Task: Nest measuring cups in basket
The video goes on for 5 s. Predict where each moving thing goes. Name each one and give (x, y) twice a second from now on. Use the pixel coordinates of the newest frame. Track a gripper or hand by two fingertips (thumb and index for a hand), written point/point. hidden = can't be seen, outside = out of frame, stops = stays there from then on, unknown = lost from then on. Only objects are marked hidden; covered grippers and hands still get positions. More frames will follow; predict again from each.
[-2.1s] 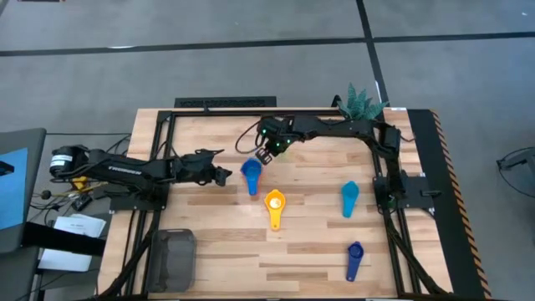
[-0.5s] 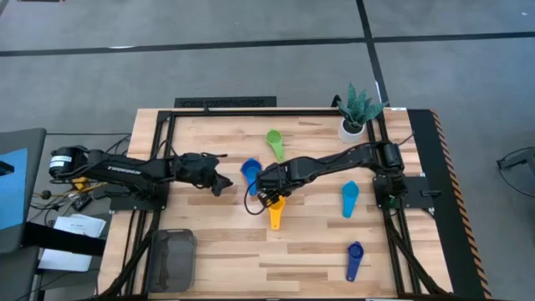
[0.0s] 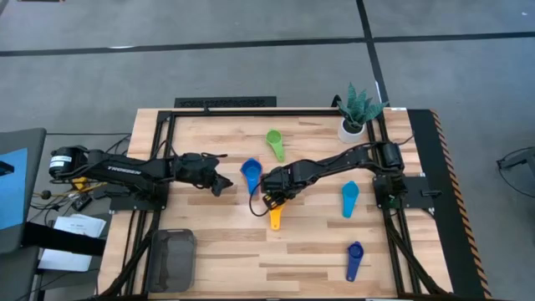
yellow measuring cup: (275, 207) (269, 204) (258, 187) (252, 174) stops
robot's left gripper: (231, 180)/(233, 183) (231, 177)/(233, 180) (230, 175)/(233, 177) (230, 173)/(233, 174) (230, 171)/(233, 173) (230, 171)/(233, 172) (230, 180)/(234, 181) (237, 185)/(240, 185) (250, 186)/(253, 187) (249, 182)/(252, 182) (235, 171)/(239, 171)
robot's right gripper: (278, 198)/(285, 194) (276, 195)/(278, 194) (260, 179)/(261, 178) (253, 163)/(254, 162) (255, 165)/(257, 163) (256, 161)/(259, 158) (267, 160)/(274, 155) (277, 139)/(284, 136) (278, 129)/(284, 126) (274, 133)/(281, 129) (274, 132)/(280, 128)

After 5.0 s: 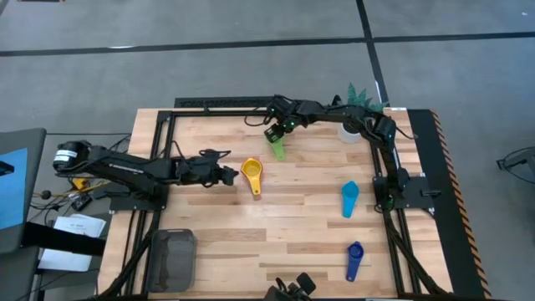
green measuring cup: (275, 143) (275, 144) (275, 146) (276, 148) (270, 145) (256, 168) (252, 172) stops
robot's left gripper: (235, 171)/(239, 171) (233, 166)/(237, 167) (233, 166)/(236, 167) (233, 165)/(236, 165) (233, 167)/(237, 168) (232, 168)/(236, 170) (233, 170)/(236, 172) (233, 171)/(237, 173) (235, 182)/(239, 184) (248, 189)/(251, 191) (253, 187)/(255, 190)
robot's right gripper: (274, 132)/(280, 128) (275, 134)/(279, 132) (276, 136)/(280, 133) (278, 139)/(278, 139) (272, 138)/(272, 138) (257, 157)/(258, 156) (255, 160)/(256, 159) (252, 160)/(259, 155) (280, 155)/(286, 149) (298, 160)/(303, 155) (308, 169)/(309, 168)

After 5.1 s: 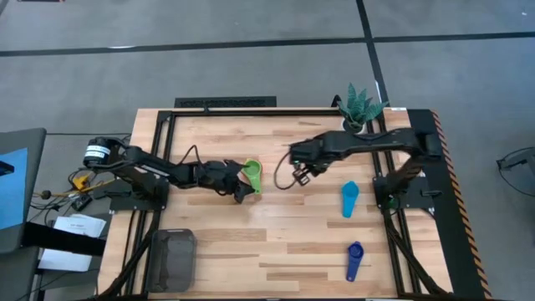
teal measuring cup: (349, 197) (349, 197) (349, 197) (343, 195) (309, 183) (272, 174) (253, 175) stops
robot's left gripper: (253, 187)/(255, 190) (254, 184)/(256, 186) (247, 165)/(249, 167) (242, 161)/(245, 164) (242, 161)/(244, 163) (240, 163)/(242, 165) (240, 164)/(242, 165) (239, 164)/(242, 165) (239, 164)/(242, 165) (239, 165)/(242, 167) (237, 161)/(239, 164)
robot's right gripper: (312, 169)/(313, 169) (341, 180)/(345, 179) (351, 188)/(359, 185) (352, 190)/(358, 188) (315, 176)/(316, 176) (276, 165)/(276, 165) (256, 167)/(257, 166) (255, 168)/(256, 166) (254, 169)/(260, 164) (283, 163)/(290, 156) (337, 209)/(344, 204)

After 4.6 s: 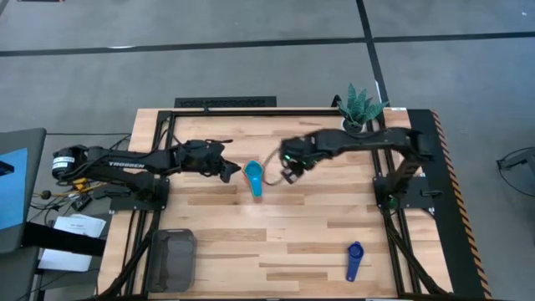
navy measuring cup: (354, 259) (354, 259) (354, 259) (351, 258) (335, 238) (307, 194) (282, 162) (260, 168) (254, 176) (252, 177) (249, 176)
robot's right gripper: (294, 169)/(302, 162) (343, 218)/(351, 213) (355, 249)/(366, 243) (356, 251)/(366, 246) (340, 237)/(341, 236) (301, 187)/(302, 186) (289, 153)/(289, 152) (259, 158)/(259, 157) (253, 167)/(254, 165) (253, 166)/(255, 162) (253, 160)/(256, 155)

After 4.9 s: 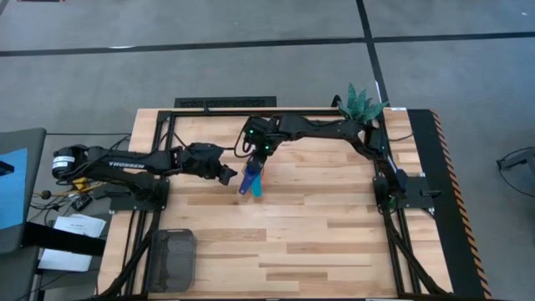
human hand: outside outside outside outside (478, 217)/(473, 226) (437, 103)/(444, 110) (391, 50)/(394, 57) outside outside outside outside
robot's left gripper: (234, 170)/(237, 172) (228, 175)/(232, 177) (239, 183)/(243, 185) (243, 182)/(246, 184) (245, 180)/(249, 182) (240, 183)/(243, 185) (244, 187)/(247, 188) (244, 187)/(248, 188) (233, 181)/(237, 183) stops
robot's right gripper: (253, 161)/(256, 157) (276, 162)/(279, 158) (275, 183)/(276, 181) (261, 180)/(261, 180) (261, 180)/(262, 179) (269, 184)/(269, 183) (263, 186)/(263, 186) (270, 185)/(270, 184) (275, 176)/(276, 174) (271, 187)/(273, 186) (267, 194)/(272, 189)

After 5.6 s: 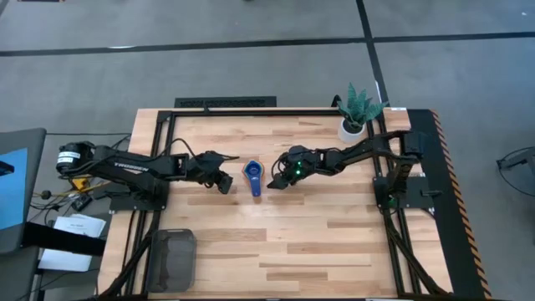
yellow measuring cup: (253, 175) (253, 175) (253, 175) (252, 175) (252, 175) (252, 175) (242, 178) (225, 191) (208, 204) (191, 217) (191, 234)
green measuring cup: (253, 175) (253, 175) (253, 175) (252, 175) (251, 176) (251, 176) (241, 179) (224, 192) (207, 205) (190, 218) (190, 234)
teal measuring cup: (253, 176) (253, 176) (253, 176) (252, 176) (250, 176) (250, 176) (239, 180) (222, 193) (205, 207) (188, 220) (189, 236)
navy measuring cup: (254, 177) (254, 177) (254, 177) (252, 177) (250, 177) (250, 177) (239, 181) (222, 195) (205, 208) (188, 222) (189, 238)
blue measuring cup: hidden hidden hidden hidden hidden hidden (242, 177) (226, 190) (209, 203) (192, 217) (193, 233)
red-orange measuring cup: (252, 174) (252, 174) (252, 174) (252, 174) (252, 174) (252, 174) (244, 176) (228, 189) (211, 201) (195, 214) (195, 231)
robot's left gripper: (230, 175)/(233, 178) (229, 176)/(232, 179) (229, 176)/(232, 179) (230, 177)/(234, 180) (235, 177)/(238, 180) (238, 183)/(241, 185) (213, 154)/(215, 155) (194, 168)/(194, 169) (188, 171)/(188, 172) (186, 174)/(186, 175) (184, 181)/(184, 182)
robot's right gripper: (265, 186)/(273, 182) (250, 188)/(256, 187) (247, 190)/(251, 189) (248, 190)/(251, 189) (249, 190)/(251, 189) (248, 188)/(249, 188) (238, 194)/(239, 194) (214, 201)/(215, 200) (199, 227)/(201, 226) (185, 240)/(187, 238) (188, 255)/(189, 253)

